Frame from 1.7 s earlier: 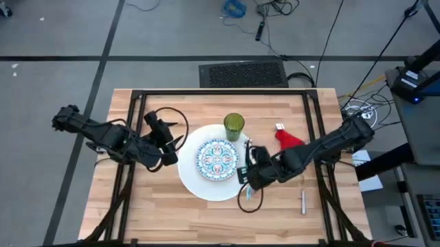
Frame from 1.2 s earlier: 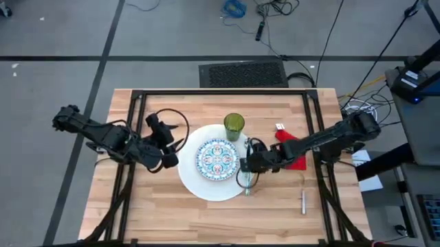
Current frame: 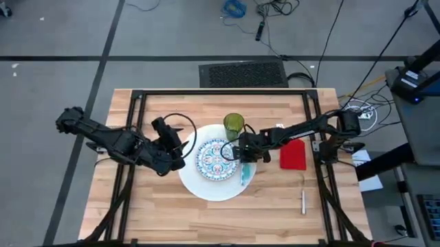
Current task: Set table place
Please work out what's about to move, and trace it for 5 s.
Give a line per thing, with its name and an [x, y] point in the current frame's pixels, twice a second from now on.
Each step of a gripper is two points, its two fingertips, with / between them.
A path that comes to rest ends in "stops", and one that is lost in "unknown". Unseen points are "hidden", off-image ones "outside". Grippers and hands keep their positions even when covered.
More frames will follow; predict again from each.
red cloth napkin: [291, 150] [291, 150] [291, 150] [291, 150] [291, 150] [291, 150] [291, 150] [291, 150] [291, 151] [291, 152] [272, 160]
left gripper: [184, 128]/[189, 141] [184, 128]/[189, 141] [184, 128]/[189, 141] [184, 128]/[189, 141] [186, 128]/[191, 141] [192, 129]/[197, 142] [194, 133]/[200, 146] [195, 133]/[201, 146] [195, 133]/[201, 146] [196, 134]/[201, 146] [192, 136]/[197, 149]
right gripper: [243, 160]/[245, 160] [240, 159]/[245, 160] [240, 158]/[247, 159] [255, 164]/[264, 165] [282, 178]/[292, 181] [298, 187]/[308, 191] [297, 189]/[306, 193] [285, 173]/[294, 176] [280, 168]/[287, 171] [278, 168]/[283, 170] [265, 166]/[268, 168]

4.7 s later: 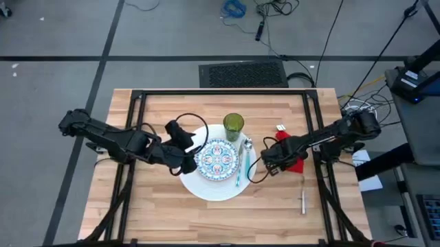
red cloth napkin: [291, 152] [260, 166] [230, 179] [206, 176] [183, 173] [169, 169] [169, 163] [165, 162] stops
fork with light blue handle: [303, 195] [298, 203] [292, 212] stops
left gripper: [196, 134]/[201, 146] [189, 138]/[194, 151] [181, 143]/[186, 155] [177, 143]/[181, 155] [172, 143]/[176, 156] [169, 143]/[172, 156] [169, 143]/[171, 156] [166, 146]/[169, 160] [160, 138]/[158, 150] [162, 134]/[159, 144] [167, 132]/[163, 140]
right gripper: [278, 167]/[281, 169] [257, 166]/[260, 167] [236, 164]/[238, 165] [212, 160]/[214, 161] [188, 155]/[190, 156] [174, 150]/[176, 151] [173, 144]/[176, 145] [200, 149]/[204, 154] [215, 169]/[218, 163] [240, 181]/[244, 171] [269, 189]/[275, 178]

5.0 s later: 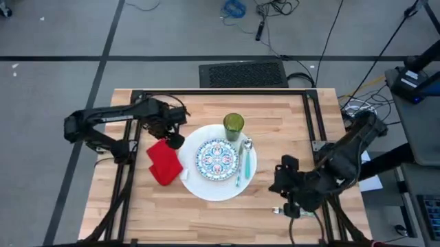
red cloth napkin: [164, 162] [164, 162] [164, 162] [165, 162] [165, 163] [166, 163] [170, 170] [174, 178] [173, 173] [176, 162] [177, 158]
left gripper: [167, 132]/[163, 140] [165, 137]/[157, 143] [165, 140]/[157, 145] [162, 143]/[158, 146] [161, 144]/[159, 146] [163, 143]/[161, 144] [168, 152]/[165, 153] [172, 161]/[170, 162] [175, 153]/[172, 154] [179, 142]/[176, 142] [183, 137]/[176, 139]
right gripper: [269, 189]/[275, 178] [261, 184]/[265, 180] [260, 177]/[263, 174] [260, 177]/[263, 174] [260, 177]/[263, 173] [261, 176]/[263, 173] [259, 173]/[262, 169] [258, 169]/[261, 166] stops

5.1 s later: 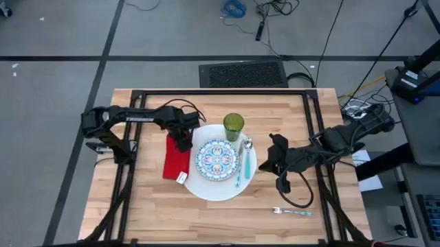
left gripper: [184, 137]/[175, 139] [181, 136]/[172, 139] [181, 151]/[173, 156] [180, 166]/[175, 173] [180, 171]/[176, 176] [179, 162]/[175, 171] [179, 159]/[177, 171] [183, 163]/[180, 176] stops
right gripper: [258, 168]/[261, 165] [258, 168]/[261, 165] [259, 168]/[262, 164] [260, 167]/[263, 164] [259, 168]/[262, 165] [261, 171]/[263, 166] [271, 187]/[273, 177] [287, 215]/[291, 205] [288, 215]/[291, 207] [288, 213]/[289, 210] [286, 211]/[287, 208]

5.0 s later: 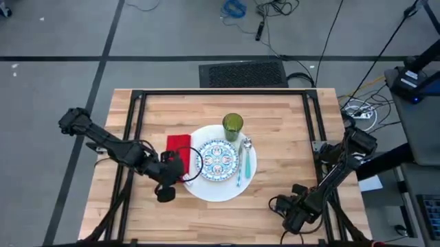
fork with light blue handle: hidden [279, 197] [245, 147] [224, 109] [216, 108] [215, 109] [215, 112] [214, 115] [207, 115] [190, 112] [180, 125]
left gripper: [183, 165]/[180, 178] [182, 160]/[181, 173] [187, 142]/[188, 145] [193, 126]/[195, 130] [192, 116]/[201, 126] [201, 121]/[210, 128] [206, 120]/[213, 127] [208, 121]/[211, 125] [205, 118]/[207, 121] [190, 120]/[192, 123] [181, 137]/[182, 139]
right gripper: [286, 211]/[287, 208] [279, 200]/[281, 198] [241, 148]/[243, 145] [221, 112]/[223, 109] [212, 110]/[214, 108] [212, 110]/[213, 108] [211, 114]/[213, 111] [210, 117]/[212, 114] [212, 119]/[218, 114] [219, 130]/[225, 123] [222, 137]/[228, 129]

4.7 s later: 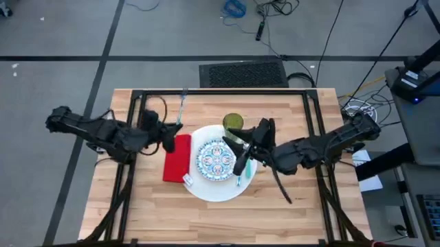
fork with light blue handle: [181, 110] [179, 136] [178, 139] [176, 145] [175, 152] [175, 157] stops
left gripper: [182, 123]/[183, 126] [181, 145]/[181, 148] [179, 149]/[179, 152] [177, 155]/[177, 157] [175, 161]/[175, 163] [176, 164]/[176, 167] [177, 167]/[176, 170] [178, 166]/[177, 169] [179, 165]/[178, 168] [177, 164]/[176, 167] [174, 161]/[173, 167]

